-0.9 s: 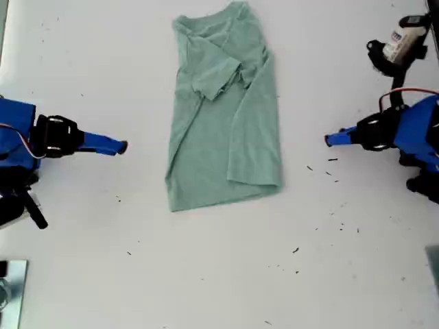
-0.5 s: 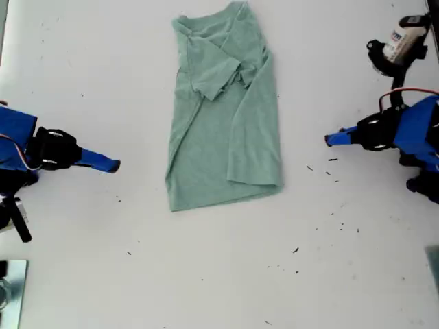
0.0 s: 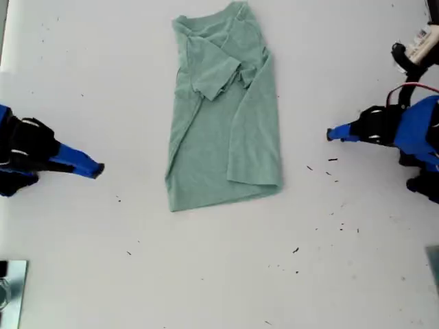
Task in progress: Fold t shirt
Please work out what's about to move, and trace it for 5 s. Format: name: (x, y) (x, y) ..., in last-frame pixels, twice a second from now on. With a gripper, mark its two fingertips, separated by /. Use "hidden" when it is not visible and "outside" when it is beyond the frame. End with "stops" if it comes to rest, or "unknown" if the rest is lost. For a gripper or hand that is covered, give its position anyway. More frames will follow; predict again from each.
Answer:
green t-shirt: (225, 115) (225, 115) (225, 115) (211, 117) (202, 117) (207, 113) (210, 111) (210, 111) (210, 111) (209, 112) (209, 127)
robot's left gripper: (105, 176)/(105, 176) (137, 188)/(138, 188) (156, 178)/(181, 181) (151, 171)/(152, 171) (182, 162)/(183, 162) (194, 168)/(218, 173) (127, 166)/(132, 165) (113, 182)/(132, 180) (168, 192)/(194, 197) (177, 179)/(199, 183) (202, 203)/(203, 204)
robot's right gripper: (342, 137)/(335, 135) (342, 139)/(338, 139) (341, 142)/(338, 142) (340, 144)/(338, 144) (340, 144)/(338, 144) (340, 144)/(338, 144) (340, 144)/(337, 143) (328, 158)/(322, 158) (256, 186)/(232, 193) (235, 191)/(214, 198) (231, 194)/(230, 195)

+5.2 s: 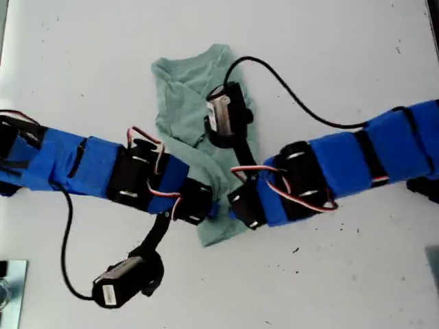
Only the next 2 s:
green t-shirt: (209, 138) (207, 126) (205, 116) (204, 106) (202, 99)
robot's left gripper: (209, 214)/(210, 215) (209, 176)/(210, 177) (191, 77)/(207, 75) (103, 39)/(118, 26) (119, 157)/(121, 154)
robot's right gripper: (237, 208)/(236, 209) (219, 159)/(217, 159) (231, 63)/(213, 67) (376, 14)/(352, 2) (340, 137)/(332, 135)

